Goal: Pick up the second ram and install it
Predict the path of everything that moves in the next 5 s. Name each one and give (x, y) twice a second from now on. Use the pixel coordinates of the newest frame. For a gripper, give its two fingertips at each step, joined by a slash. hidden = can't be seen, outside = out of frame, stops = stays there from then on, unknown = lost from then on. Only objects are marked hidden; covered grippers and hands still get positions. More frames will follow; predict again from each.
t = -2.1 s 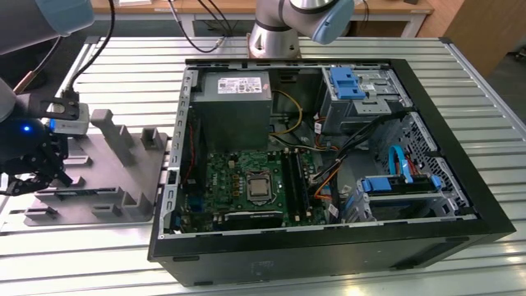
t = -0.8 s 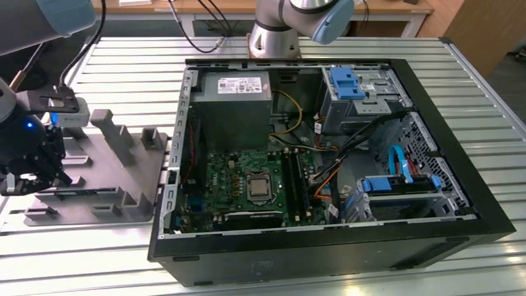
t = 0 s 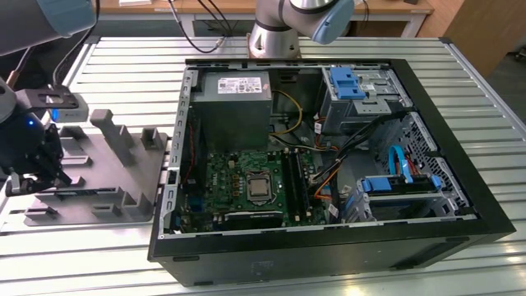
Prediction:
gripper: (71, 193)/(71, 193) (71, 193)/(71, 193) (71, 193)/(71, 193) (72, 193)/(72, 193) (74, 194)/(74, 194) (76, 196)/(76, 196) (77, 196)/(77, 196) (78, 192)/(75, 199) (80, 192)/(76, 202) (82, 194)/(79, 204) (85, 196)/(83, 206)

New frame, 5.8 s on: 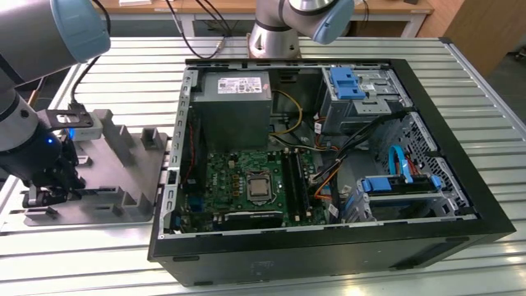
RAM stick: (79, 194) (79, 194) (78, 193) (78, 192) (78, 192) (78, 192) (76, 191) (74, 189) (73, 188) stops
gripper: (85, 196)/(83, 206) (86, 196)/(83, 206) (84, 200)/(84, 202) (84, 200)/(84, 202) (85, 200)/(84, 202) (85, 200)/(84, 202) (83, 198)/(82, 200) (81, 196)/(80, 198) (79, 195)/(78, 197) stops

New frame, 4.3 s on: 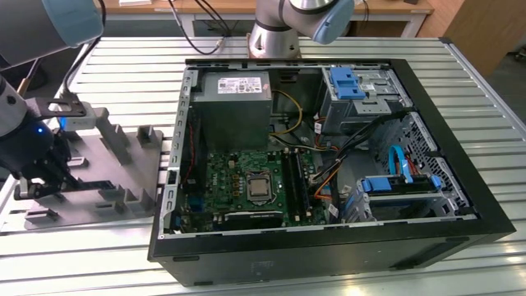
RAM stick: (72, 187) (71, 186) (70, 185) (68, 184) (67, 183) (66, 182) (65, 181) (63, 179) (61, 178) (60, 177) (58, 175)
gripper: (78, 194)/(78, 196) (77, 193)/(76, 195) (76, 192)/(75, 194) (75, 191)/(74, 193) (73, 190)/(73, 192) (72, 189)/(72, 191) (71, 188)/(70, 190) (70, 187)/(69, 189) (68, 186)/(67, 188) (66, 184)/(66, 186) (63, 182)/(63, 184)

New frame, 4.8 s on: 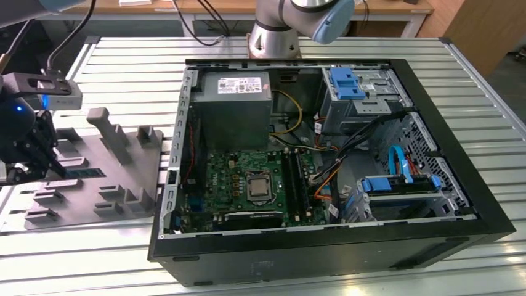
RAM stick: (59, 176) (56, 174) (54, 171) (52, 169) (50, 168) (48, 166) (45, 164) (43, 161) (41, 160) (39, 158) (36, 155)
gripper: (65, 183)/(64, 185) (62, 181)/(62, 183) (61, 179)/(60, 181) (59, 178)/(58, 180) (56, 176)/(56, 178) (54, 174)/(54, 176) (52, 172)/(51, 174) (50, 170)/(49, 172) (48, 168)/(47, 171) (45, 166)/(45, 169) (42, 164)/(41, 166)

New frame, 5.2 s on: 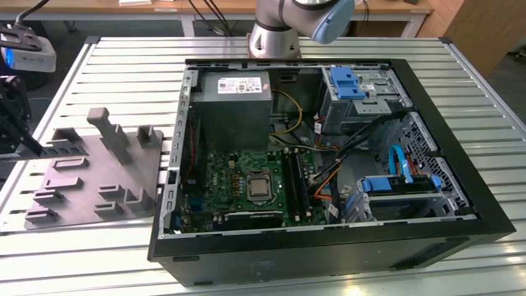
RAM stick: (35, 154) (30, 150) (26, 147) (22, 143) (18, 139) (15, 136) (12, 133) (10, 131) (8, 128) (6, 125) (4, 123)
gripper: (40, 162)/(40, 164) (37, 159)/(36, 161) (32, 155)/(31, 157) (28, 152)/(27, 154) (25, 149)/(24, 151) (22, 147)/(21, 149) (19, 144)/(18, 146) (17, 142)/(16, 144) (14, 139)/(13, 142) (11, 137)/(10, 139) (8, 134)/(7, 136)

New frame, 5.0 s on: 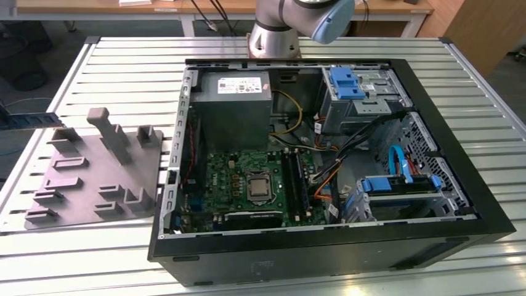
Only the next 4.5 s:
RAM stick: (4, 123) (4, 123) (4, 123) (13, 123) (26, 122) (39, 121) (51, 121) (61, 121) (71, 121) (81, 120)
gripper: (8, 134)/(7, 136) (8, 134)/(7, 136) (8, 134)/(7, 136) (16, 133)/(14, 135) (29, 132)/(28, 134) (42, 131)/(41, 134) (54, 131)/(53, 133) (65, 130)/(64, 132) (75, 129)/(74, 131) (84, 129)/(84, 131)

